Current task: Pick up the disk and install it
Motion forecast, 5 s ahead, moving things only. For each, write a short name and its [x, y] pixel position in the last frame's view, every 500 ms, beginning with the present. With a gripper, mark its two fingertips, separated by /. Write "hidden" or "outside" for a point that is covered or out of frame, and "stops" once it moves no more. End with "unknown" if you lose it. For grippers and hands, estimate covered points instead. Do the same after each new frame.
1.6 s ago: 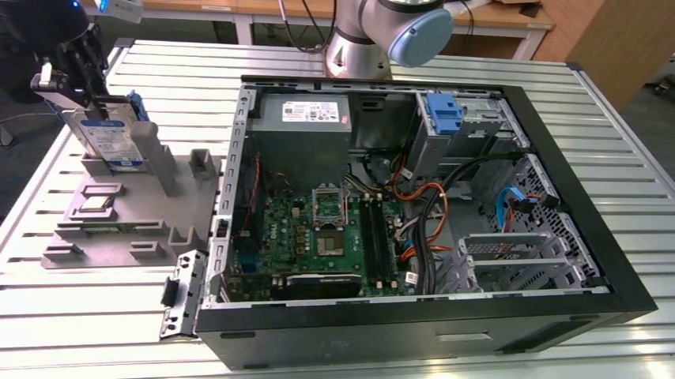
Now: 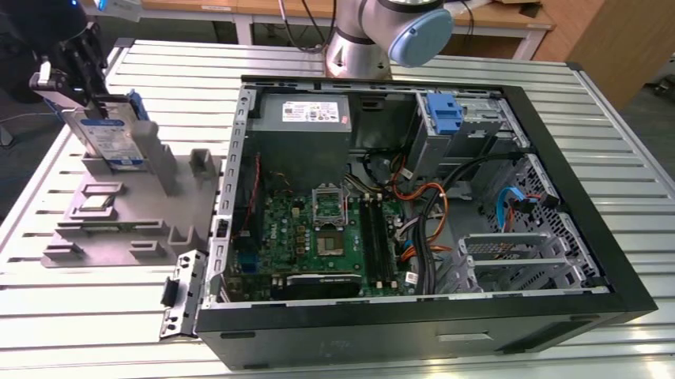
hard disk in blue caddy: [113, 133] [111, 128] [108, 125] [107, 122] [107, 122] [107, 122] [107, 121] [106, 120] [104, 117] [102, 113] [99, 109]
gripper: [108, 112]/[103, 125] [106, 108]/[100, 120] [103, 104]/[98, 116] [102, 101]/[96, 113] [101, 100]/[95, 112] [101, 100]/[95, 112] [101, 99]/[95, 112] [101, 99]/[95, 112] [100, 97]/[94, 110] [97, 93]/[91, 105] [94, 87]/[88, 99]

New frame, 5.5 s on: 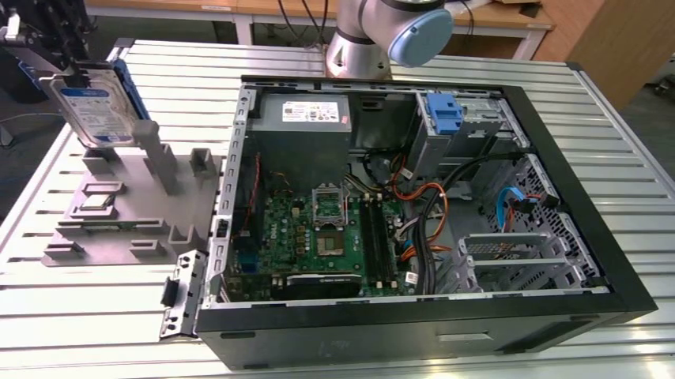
hard disk in blue caddy: [97, 105] [93, 98] [89, 90] [83, 81] [78, 73] [74, 64] [69, 54] [63, 43] [58, 33] [55, 26] [54, 25]
gripper: [91, 81]/[85, 94] [87, 75]/[81, 87] [83, 66]/[76, 79] [78, 57]/[70, 70] [72, 46]/[64, 59] [66, 35]/[57, 47] [59, 22]/[50, 34] [51, 8]/[42, 21] outside/[34, 8] outside outside

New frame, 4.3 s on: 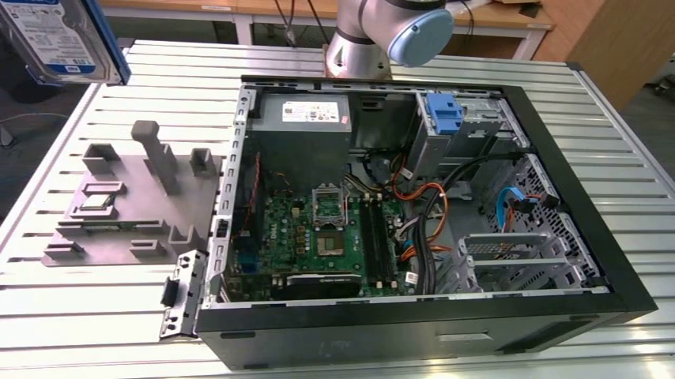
hard disk in blue caddy: [55, 26] [55, 25] [54, 24] [54, 24] [57, 23] [62, 23] [67, 23] [72, 23] [80, 24] [88, 24] [96, 24]
gripper: outside/[30, 0] outside outside outside outside outside outside outside outside outside outside

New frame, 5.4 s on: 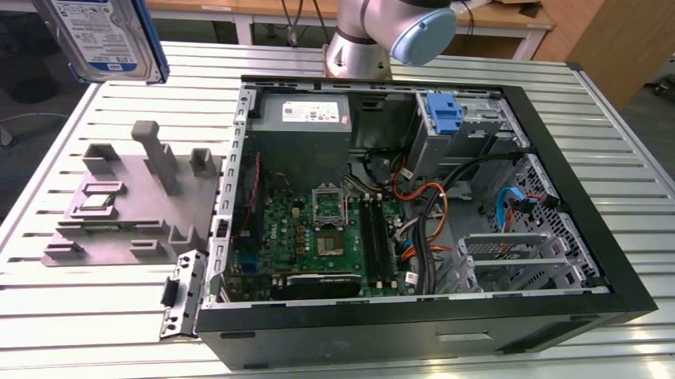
hard disk in blue caddy: [102, 24] [112, 25] [118, 26] [120, 29] [123, 30] [125, 31] [128, 33] [140, 33] [152, 33] [166, 34] [171, 34]
gripper: outside outside outside outside outside/[100, 1] outside/[100, 3] outside/[106, 3] outside/[119, 4] outside/[133, 4] outside/[149, 5] outside/[163, 5]

